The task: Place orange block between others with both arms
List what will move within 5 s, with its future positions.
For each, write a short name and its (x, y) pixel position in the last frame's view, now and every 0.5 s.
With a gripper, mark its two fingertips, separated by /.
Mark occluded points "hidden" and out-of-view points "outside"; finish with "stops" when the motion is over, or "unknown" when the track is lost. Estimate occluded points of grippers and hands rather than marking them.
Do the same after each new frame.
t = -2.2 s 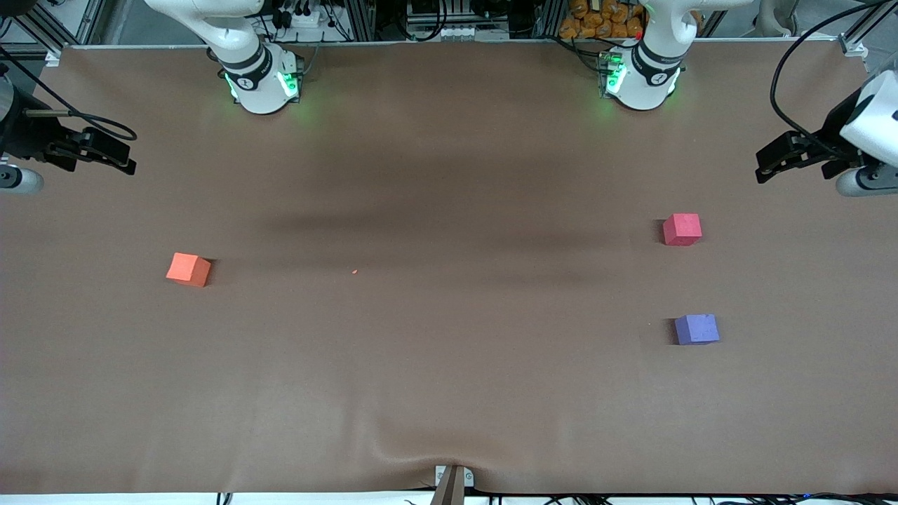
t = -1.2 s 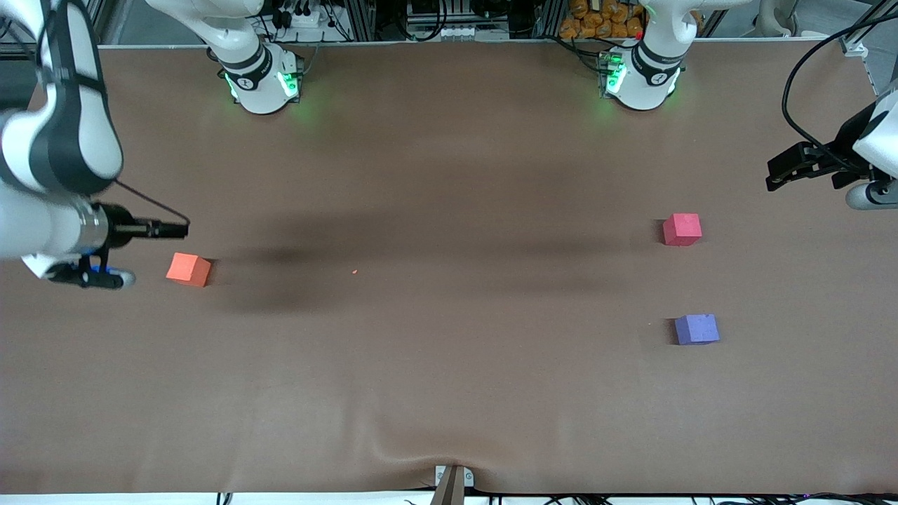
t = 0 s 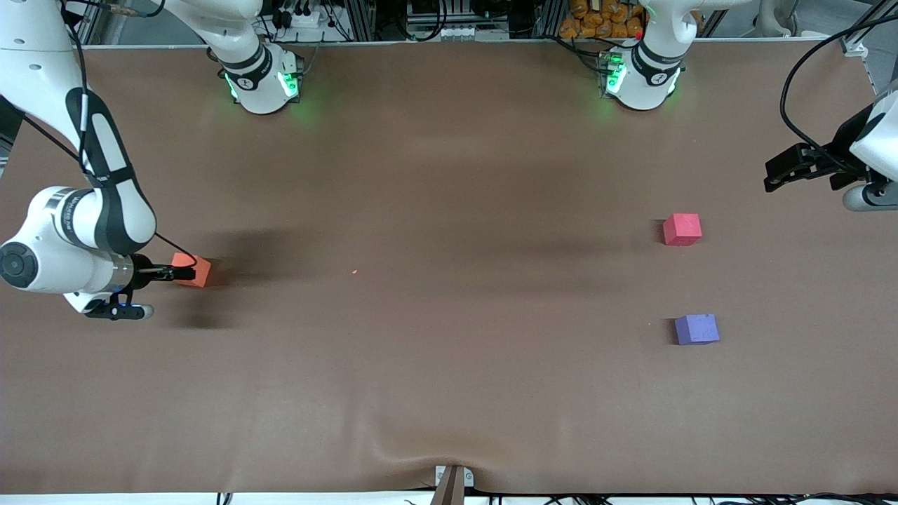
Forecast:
orange block: (189, 269) (189, 269) (196, 270) (251, 275) (340, 274) (376, 262) (411, 251) (431, 249) stops
robot's left gripper: (769, 187)/(829, 185) (769, 187)/(829, 185) (771, 187)/(832, 184) (765, 188)/(826, 187) (765, 189)/(825, 188) (763, 194)/(822, 192) (760, 197)/(820, 196) (760, 198)/(819, 197) (749, 207)/(807, 206) (697, 228)/(753, 232) (546, 235)/(595, 237)
robot's right gripper: (156, 273)/(191, 274) (169, 265)/(202, 265) (182, 265)/(201, 262) (235, 274)/(255, 267) (344, 264)/(366, 260) (410, 238)/(430, 237) (399, 237)/(419, 235) (426, 240)/(448, 237) (408, 250)/(445, 247) (317, 264)/(361, 263) (164, 267)/(212, 263)

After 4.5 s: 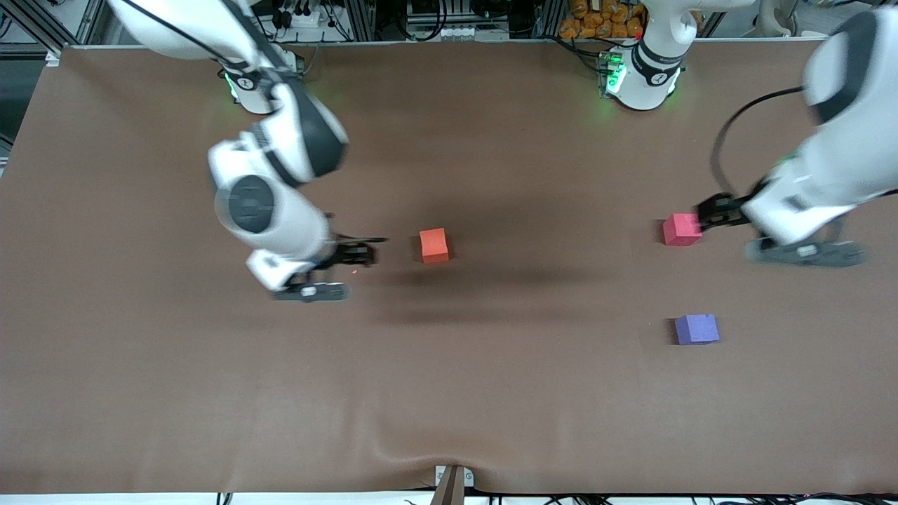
orange block: (434, 245) (434, 245) (434, 245) (435, 245) (443, 250) (468, 260) (596, 272) (691, 279) (694, 280) (689, 285) (688, 286)
robot's left gripper: (697, 228)/(752, 232) (546, 235)/(595, 237) (444, 240)/(485, 233) (416, 245)/(452, 238) (421, 243)/(446, 239) (454, 262)/(477, 258) (593, 275)/(618, 271) (683, 274)/(706, 273) (682, 276)/(703, 275) (678, 282)/(700, 281) (687, 294)/(726, 293)
robot's right gripper: (317, 264)/(360, 263) (164, 267)/(211, 263) (106, 224)/(158, 219) (77, 189)/(135, 185) (54, 178)/(109, 181) (51, 175)/(106, 179) (40, 173)/(96, 178) (40, 170)/(96, 176) (45, 167)/(100, 172) stops

